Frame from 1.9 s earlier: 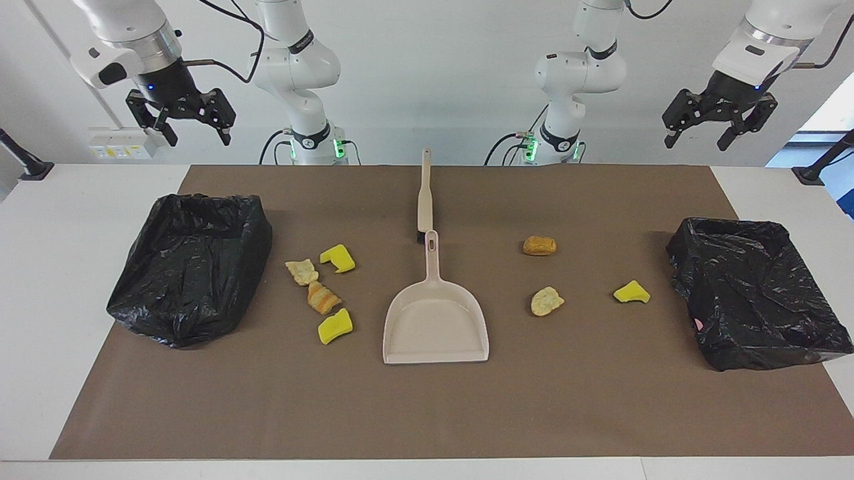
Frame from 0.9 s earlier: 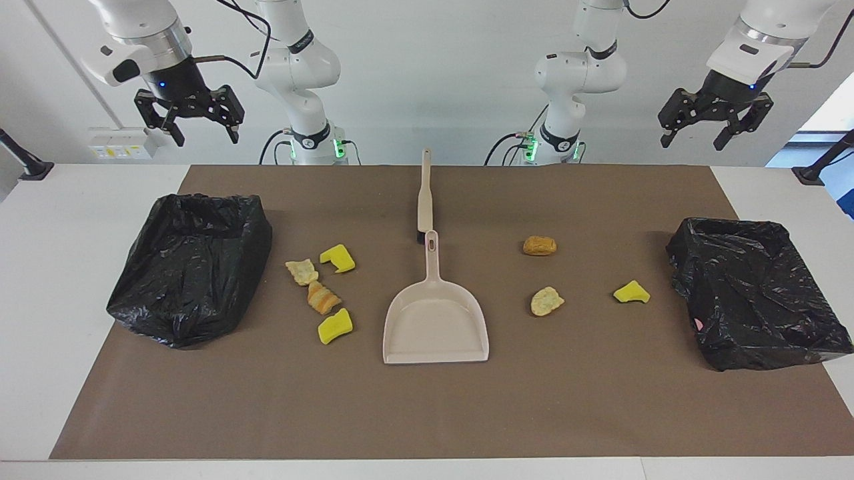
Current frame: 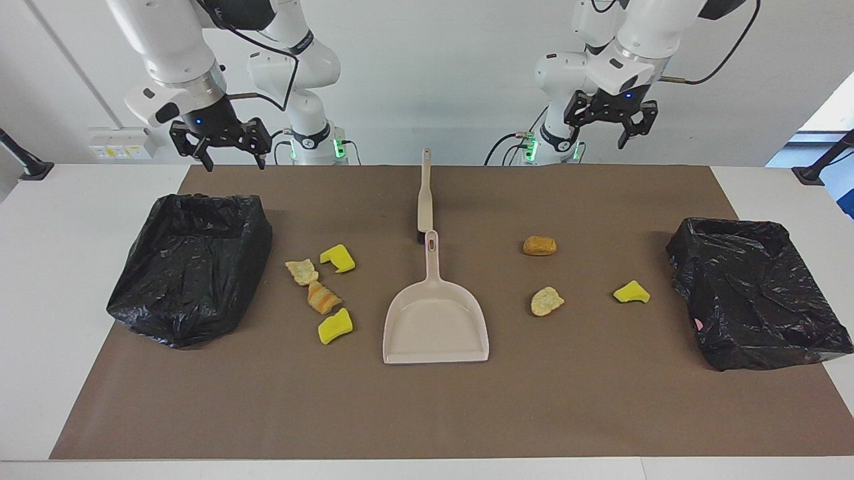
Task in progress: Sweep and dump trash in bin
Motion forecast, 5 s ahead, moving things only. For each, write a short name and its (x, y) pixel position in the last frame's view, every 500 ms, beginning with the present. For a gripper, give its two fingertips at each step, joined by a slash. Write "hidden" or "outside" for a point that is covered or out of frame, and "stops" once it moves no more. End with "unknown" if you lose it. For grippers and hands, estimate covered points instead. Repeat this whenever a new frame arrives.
beige hand brush: (426, 200) (426, 200) (426, 200) (426, 200) (426, 200) hidden hidden (442, 201) (487, 213) (553, 231) (647, 268)
robot's left gripper: (573, 139)/(617, 145) (502, 149)/(541, 155) (458, 155)/(494, 159) (431, 162)/(464, 163) (415, 167)/(446, 170) (412, 170)/(440, 173) (419, 173)/(434, 175) (433, 173)/(442, 174) (471, 176)/(481, 177) (552, 198)/(562, 198) (641, 230)/(652, 230)
robot's right gripper: (213, 169)/(261, 167) (243, 215)/(289, 215) (309, 254)/(350, 258) (360, 266)/(398, 270) (389, 261)/(426, 264) (412, 259)/(448, 261) (413, 261)/(448, 263) (415, 263)/(446, 264) (420, 264)/(432, 264) (410, 266)/(422, 264) (395, 263)/(407, 257)

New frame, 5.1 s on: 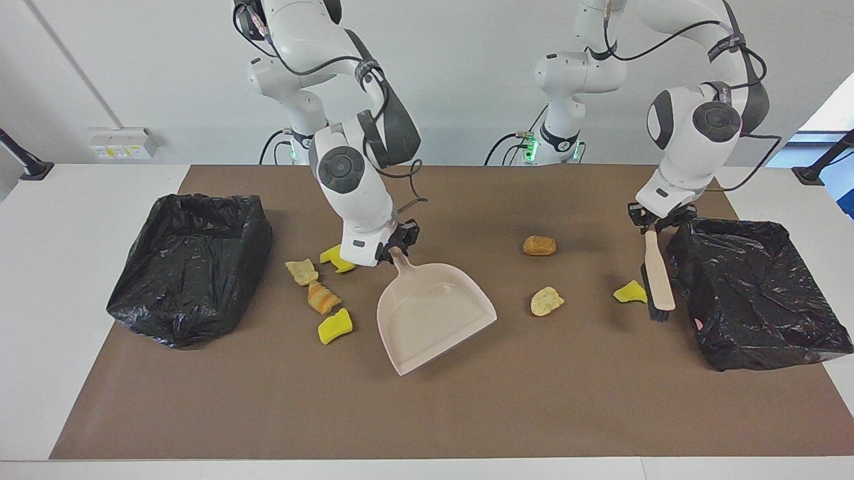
beige dustpan: (430, 307) (426, 285) (430, 266) (439, 255) (446, 251) stops
beige hand brush: (657, 272) (675, 288) (657, 288) (620, 283) (573, 278) (531, 259) (494, 244) (528, 228) (573, 223) (567, 226) (531, 236)
brown bread roll: (539, 245) (539, 245) (539, 245) (539, 245) (539, 245) (539, 245) (539, 245) (539, 245) (539, 245) (537, 245) (513, 246)
pale golden pastry: (546, 301) (546, 301) (546, 301) (545, 300) (541, 295) (508, 273) (471, 260) stops
yellow sponge piece: (631, 292) (631, 292) (629, 292) (595, 285) (549, 275) (517, 252) (473, 235) stops
robot's left gripper: (644, 232)/(655, 232) (659, 252)/(670, 252) (646, 249)/(656, 250) (612, 246)/(622, 247) (573, 243)/(583, 245) (540, 227)/(550, 230) (500, 208)/(509, 211) (525, 186)/(535, 189) (555, 186)/(564, 184) (544, 196)/(552, 193) (514, 205)/(523, 203)
robot's right gripper: (391, 261)/(403, 254) (370, 256)/(379, 246) (374, 252)/(379, 241) (386, 245)/(390, 234) (398, 241)/(401, 230) stops

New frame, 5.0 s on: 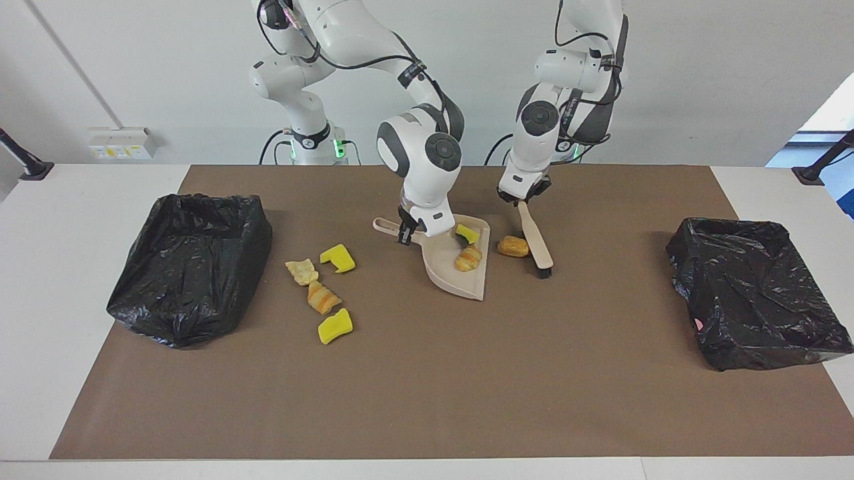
beige dustpan: (450, 251) (449, 251) (448, 252) (448, 253) (441, 259) (411, 262) (362, 267) (282, 265) (208, 253) (157, 242) (139, 246)
beige hand brush: (532, 236) (511, 236) (493, 237) (488, 234) (497, 223) (503, 214) (492, 196) (472, 183) (462, 181) stops
brown bread roll: (514, 247) (485, 239) (465, 233) (462, 234) (457, 240) (430, 241) (388, 244) (315, 244) (243, 233) (194, 223) (178, 228)
pale golden pastry: (468, 259) (467, 258) (465, 258) (463, 259) (457, 265) (427, 269) (378, 274) (300, 274) (226, 262) (174, 251) (159, 255)
yellow sponge piece: (467, 235) (453, 241) (443, 245) (441, 246) (434, 251) (403, 252) (355, 254) (280, 252) (208, 241) (155, 230) (136, 235)
robot's left gripper: (515, 205)/(523, 203) (498, 206)/(506, 204) (476, 202)/(485, 202) (476, 200)/(485, 200) (488, 187)/(497, 187) (493, 177)/(503, 177) (483, 163)/(492, 162) (463, 151)/(471, 151) (455, 154)/(463, 154) stops
robot's right gripper: (401, 242)/(405, 232) (401, 242)/(404, 232) (400, 242)/(404, 232) (400, 242)/(404, 232) (396, 244)/(400, 234) (355, 244)/(361, 233) (306, 239)/(314, 228) (230, 237)/(241, 226) (147, 225)/(160, 214) (86, 207)/(99, 196) (66, 219)/(78, 208)

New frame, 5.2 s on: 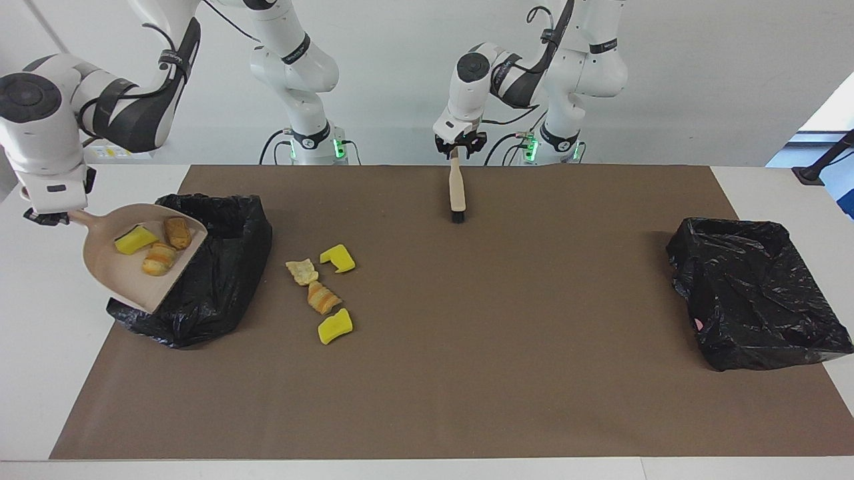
beige dustpan: (136, 249) (135, 247) (128, 245) (125, 242) (127, 240) (161, 243) (222, 263) (302, 275) (383, 298) (413, 301) (444, 304)
brown bread roll: (177, 232) (173, 228) (174, 230) (196, 230) (229, 227) (229, 227) hidden (229, 227) stops
pale golden pastry: (159, 259) (184, 260) (206, 263) (207, 264) (207, 264) (207, 264) hidden (207, 264) stops
yellow sponge piece: (135, 240) (152, 251) (175, 263) (182, 265) (183, 265) (183, 265) hidden (183, 265) stops
robot's left gripper: (447, 158)/(464, 158) (448, 171)/(480, 172) (492, 195)/(530, 198) (561, 180)/(606, 183) (625, 145)/(676, 150) (631, 148)/(683, 152) (639, 146)/(690, 150) (641, 143)/(692, 147) (642, 143)/(693, 147) (633, 142)/(684, 147) (632, 141)/(683, 146)
robot's right gripper: (62, 220)/(74, 209) (60, 223)/(70, 210) (44, 220)/(53, 207) (50, 225)/(59, 211) (49, 204)/(61, 192) (103, 192)/(120, 184) (192, 200)/(210, 196) (295, 213)/(311, 211) (385, 239)/(399, 239) (445, 245)/(458, 245) (457, 252)/(470, 252)

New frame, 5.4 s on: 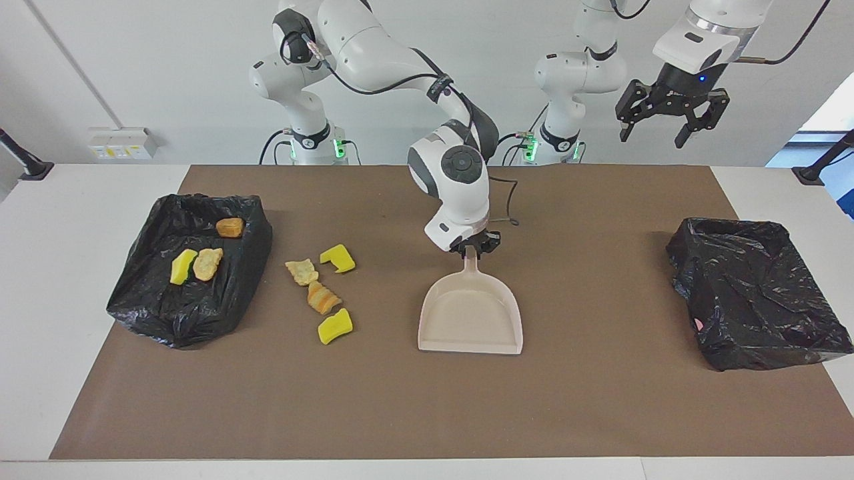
beige hand brush: hidden hidden (456, 183) (456, 183) (456, 183) (456, 183) (456, 183) (455, 183) (453, 183) (437, 186) (401, 190)
robot's left gripper: (626, 138)/(678, 143) (626, 138)/(677, 143) (603, 157)/(653, 164) (538, 198)/(582, 207) (487, 220)/(527, 231) (464, 239)/(500, 248) (456, 244)/(491, 252) (460, 247)/(486, 252) (466, 249)/(480, 252) (475, 255)/(487, 258) (500, 249)/(510, 255)
robot's right gripper: (465, 257)/(478, 257) (455, 246)/(492, 246) (432, 197)/(471, 196) (423, 156)/(459, 157) (426, 146)/(458, 147) (440, 150)/(469, 151) (440, 151)/(469, 152) (443, 153)/(464, 154) (449, 156)/(457, 156) (448, 156)/(457, 156) (424, 143)/(433, 144)

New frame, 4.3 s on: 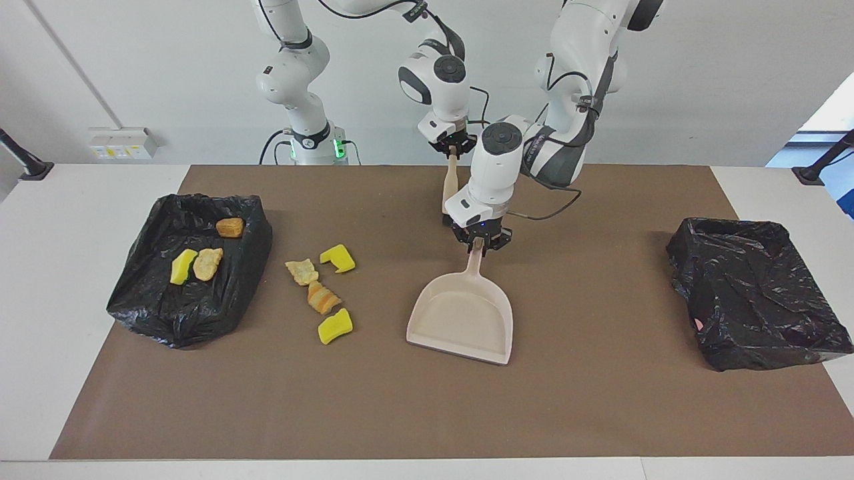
beige dustpan: (463, 311) (464, 300) (464, 288) (461, 278) (453, 267) (450, 259) (452, 254) stops
beige hand brush: (451, 184) (415, 188) (378, 192) (334, 210) (299, 238) (301, 255) (346, 244) (391, 234) (397, 235) (339, 266) (314, 319)
yellow sponge piece: (338, 257) (338, 257) (338, 257) (338, 257) (338, 257) (341, 257) (377, 249) (422, 240) (450, 235) stops
pale crumpled pastry piece: (302, 272) (302, 272) (302, 272) (302, 272) (302, 272) (306, 271) (356, 261) (404, 252) (415, 252) stops
small striped croissant: (323, 297) (323, 297) (323, 297) (323, 297) (323, 297) (325, 298) (349, 300) (368, 301) stops
robot's left gripper: (470, 252)/(482, 255) (489, 252)/(500, 257) (510, 245)/(518, 253) (513, 242)/(519, 252) (505, 234)/(510, 243) (500, 227)/(504, 236) (501, 223)/(505, 232) (506, 221)/(510, 230) stops
robot's right gripper: (450, 157)/(458, 158) (439, 149)/(448, 150) (399, 139)/(408, 140) (333, 173)/(344, 175) (290, 203)/(300, 205) (294, 217)/(304, 217) (346, 208)/(356, 207) (389, 196)/(399, 196) (405, 192)/(414, 190) (330, 217)/(341, 215) (291, 274)/(303, 271)

